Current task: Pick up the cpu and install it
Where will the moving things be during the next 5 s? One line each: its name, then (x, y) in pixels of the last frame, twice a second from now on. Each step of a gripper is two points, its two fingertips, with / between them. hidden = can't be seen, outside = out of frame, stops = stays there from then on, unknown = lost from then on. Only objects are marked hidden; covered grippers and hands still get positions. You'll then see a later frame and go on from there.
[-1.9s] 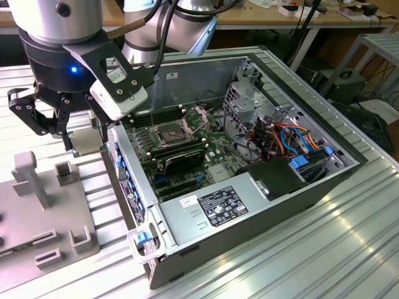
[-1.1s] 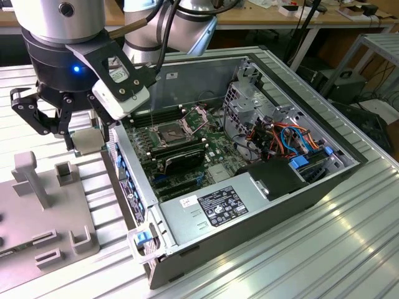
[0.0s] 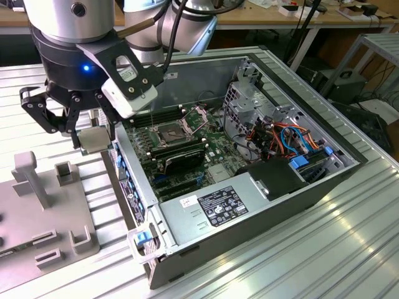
square silver CPU: (95, 140) (97, 139) (99, 139) (101, 139) (102, 138) (103, 138) (104, 138) (105, 138) (108, 137) (114, 135) (122, 133)
gripper: (110, 137)/(80, 144) (113, 136)/(83, 143) (115, 136)/(85, 142) (116, 136)/(86, 142) (117, 135)/(88, 142) (118, 135)/(89, 141) (119, 135)/(90, 141) (119, 135)/(90, 141) (123, 134)/(94, 140) (128, 133)/(100, 139) (135, 131)/(108, 137)

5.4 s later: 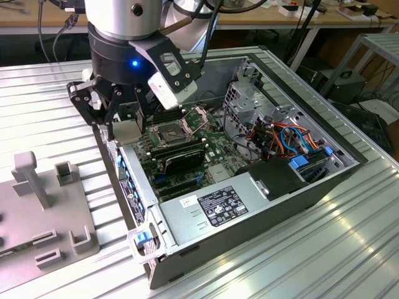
square silver CPU: (127, 132) (130, 131) (134, 130) (138, 130) (142, 129) (147, 128) (152, 126) (156, 126) (161, 125) (166, 124) (171, 123)
gripper: (139, 130)/(112, 136) (143, 129)/(116, 135) (143, 129)/(117, 135) (148, 128)/(122, 134) (153, 127)/(127, 133) (158, 126)/(132, 132) (163, 125)/(138, 130) (167, 124)/(143, 130) (171, 123)/(147, 129) (175, 122)/(151, 128) (180, 121)/(157, 126)

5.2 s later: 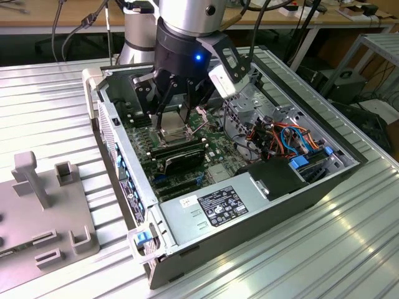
square silver CPU: (173, 123) (177, 122) (180, 121) (184, 120) (186, 120) (187, 120) (188, 120) (190, 119) (192, 119) stops
gripper: (182, 121)/(159, 126) (186, 120)/(163, 125) (189, 119)/(167, 124) (192, 118)/(170, 123) (195, 118)/(173, 123) (195, 118)/(173, 123) (196, 118)/(174, 123) (198, 117)/(176, 122) (200, 117)/(178, 122) stops

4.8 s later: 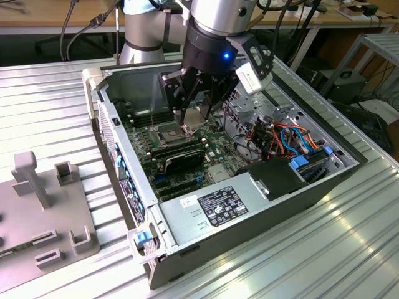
square silver CPU: (194, 118) (195, 118) (197, 117) (199, 117) (200, 117) (201, 116) (202, 116) (204, 116) (207, 115) (209, 115) (206, 111)
gripper: (202, 117)/(181, 122) (203, 117)/(182, 121) (205, 116)/(184, 121) (206, 116)/(185, 121) (207, 116)/(187, 120) (209, 115)/(188, 120) (210, 115)/(189, 120) (211, 115)/(191, 120) (214, 115)/(193, 119) stops

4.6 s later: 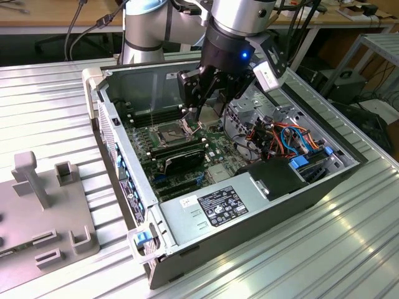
square silver CPU: (209, 115) (205, 111) (201, 107) (198, 103) (194, 99) (191, 99) (188, 102) (185, 106) (184, 106) stops
gripper: (215, 114)/(195, 119) (214, 112)/(194, 117) (209, 107)/(190, 111) (205, 102)/(186, 106) (201, 98)/(182, 101) (199, 98)/(180, 101) (196, 99)/(177, 103) (193, 103)/(175, 107) (193, 105)/(174, 108) stops

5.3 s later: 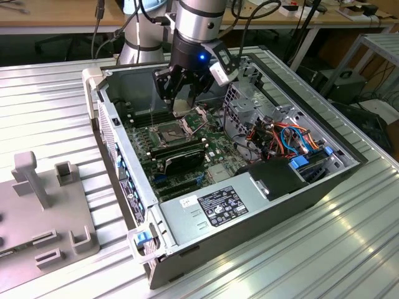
square silver CPU: (181, 108) (180, 110) (179, 113) (178, 116) stops
gripper: (189, 106)/(171, 109) (187, 108)/(170, 111) (186, 111)/(169, 115) (185, 115)/(168, 118) stops

